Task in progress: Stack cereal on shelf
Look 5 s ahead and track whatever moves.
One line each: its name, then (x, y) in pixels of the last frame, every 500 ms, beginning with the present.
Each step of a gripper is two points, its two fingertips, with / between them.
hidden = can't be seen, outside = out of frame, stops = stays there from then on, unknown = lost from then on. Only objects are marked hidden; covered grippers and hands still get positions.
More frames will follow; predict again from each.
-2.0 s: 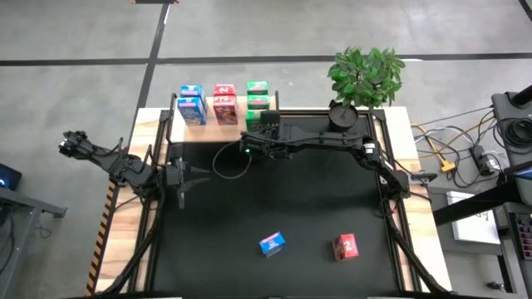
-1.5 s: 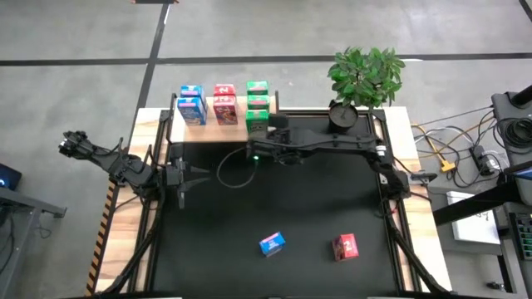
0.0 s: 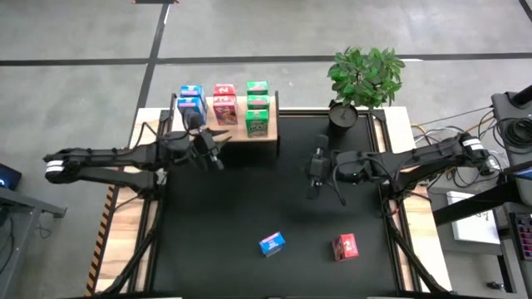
blue cereal box: (272, 244) (272, 244) (272, 244) (272, 244) (272, 244) (272, 244) (272, 244) (272, 244) (270, 247) (269, 251) (248, 222)
left gripper: (229, 130)/(232, 136) (238, 124)/(239, 127) (246, 124)/(246, 125) (242, 131)/(243, 132) (236, 147)/(237, 149) (233, 159)/(233, 160) (229, 170)/(229, 172) (226, 171)/(226, 173) (221, 168)/(221, 170) (216, 165)/(216, 167) (201, 160)/(201, 162)
right gripper: (304, 174)/(304, 167) (303, 173)/(303, 169) (302, 171)/(302, 168) (298, 170)/(298, 167) (294, 197)/(294, 195) (293, 220)/(292, 217) (280, 240)/(275, 230) (275, 253)/(268, 238) (275, 253)/(268, 240) (274, 253)/(269, 242) (255, 224)/(251, 213)

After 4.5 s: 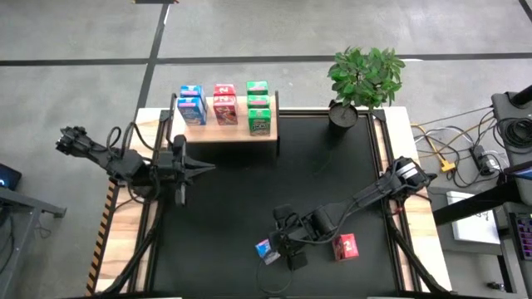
blue cereal box: (269, 251) (247, 220) (222, 162) (217, 131) (217, 127) (213, 125) stops
left gripper: (215, 165)/(215, 167) (200, 160)/(200, 161) (183, 149)/(183, 151) (181, 147)/(181, 149) (182, 147)/(182, 149) (184, 148)/(184, 150) (189, 145)/(189, 147) (197, 133)/(198, 136) (205, 122)/(207, 125) (205, 114)/(207, 129) (208, 115)/(209, 127)
right gripper: (274, 252)/(269, 243) (253, 222)/(250, 211) (228, 165)/(226, 153) (221, 134)/(221, 122) (221, 130)/(221, 118) (219, 129)/(218, 116) (222, 132)/(221, 118) (239, 149)/(238, 136) (255, 165)/(254, 152) (258, 168)/(258, 154) (258, 168)/(258, 154)

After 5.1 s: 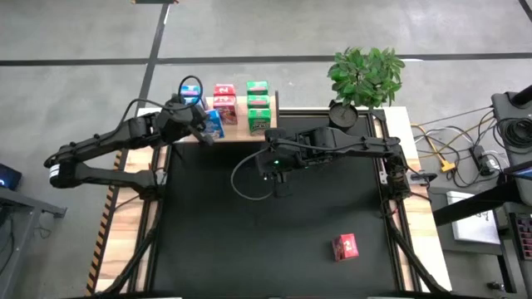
blue cereal box: (211, 124) (204, 125) (194, 125) stops
left gripper: (208, 115)/(209, 127) (200, 115)/(202, 127) (190, 117)/(190, 129) (191, 115)/(192, 130) (201, 116)/(202, 129) (198, 117)/(199, 129) (203, 125)/(203, 135) (218, 149)/(218, 150) (222, 156)/(222, 158) stops
right gripper: (258, 168)/(258, 154) (258, 168)/(258, 154) (259, 168)/(258, 154) (261, 170)/(260, 157) (263, 176)/(261, 163) (263, 177)/(261, 164) (268, 190)/(266, 177) (288, 231)/(282, 219) (310, 254)/(304, 241) (329, 255)/(323, 240) (344, 255)/(339, 239)

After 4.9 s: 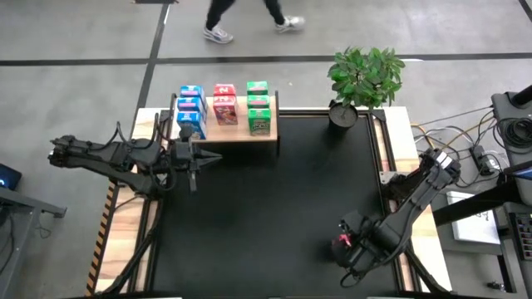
red cereal box: (345, 248) (344, 247) (342, 245) (314, 230) (275, 196) (241, 160) (226, 138) (227, 137) (228, 136) (229, 136) (232, 133)
left gripper: (223, 156)/(223, 158) (223, 156)/(223, 158) (223, 156)/(223, 158) (221, 156)/(221, 157) (210, 152)/(210, 153) (197, 147)/(197, 149) (194, 146)/(194, 148) stops
right gripper: (344, 256)/(338, 238) (344, 253)/(340, 240) (341, 250)/(337, 239) (319, 234)/(313, 224) (283, 200)/(278, 190) (249, 164)/(246, 153) (230, 141)/(229, 130) (230, 141)/(229, 130) (231, 141)/(230, 129) stops

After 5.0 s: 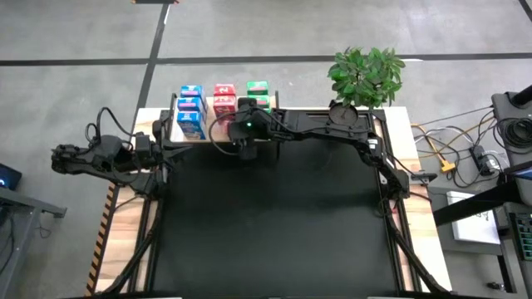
red cereal box: (232, 133) (232, 131) (232, 127) (231, 124) stops
left gripper: (192, 145)/(192, 147) (192, 145)/(192, 147) (192, 145)/(192, 147) (191, 145)/(191, 146) (191, 145)/(191, 146) (202, 151)/(202, 153) (220, 155)/(220, 157) (229, 156)/(229, 158) (227, 134)/(228, 137) (227, 115)/(229, 126) (228, 113)/(229, 126)
right gripper: (233, 137)/(232, 125) (233, 135)/(232, 124) (232, 130)/(231, 119) (231, 128)/(230, 116) (229, 127)/(228, 115) (231, 124)/(230, 109) (236, 146)/(236, 133) (245, 143)/(244, 129) (259, 139)/(259, 127) (275, 144)/(275, 138) (281, 148)/(281, 145)

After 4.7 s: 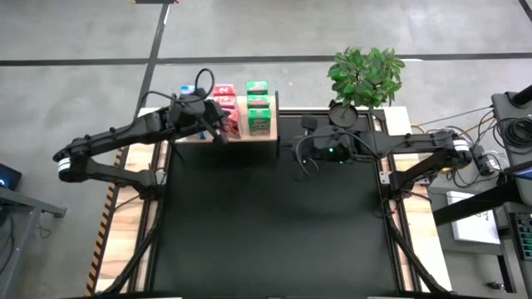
left gripper: (229, 113)/(230, 127) (227, 113)/(228, 125) (225, 112)/(226, 124) (224, 112)/(225, 125) (220, 115)/(220, 120) (221, 112)/(222, 125) (220, 111)/(222, 125) (219, 131)/(220, 137) (208, 148)/(209, 150) (195, 162)/(196, 164) (197, 169)/(197, 170)
right gripper: (282, 147)/(282, 144) (281, 148)/(281, 145) (280, 149)/(280, 147) (280, 150)/(280, 147) (278, 154)/(278, 152) (280, 153)/(280, 151) (281, 153)/(281, 150) (291, 156)/(291, 154) (304, 158)/(304, 155) (317, 158)/(317, 157) (329, 159)/(329, 158)

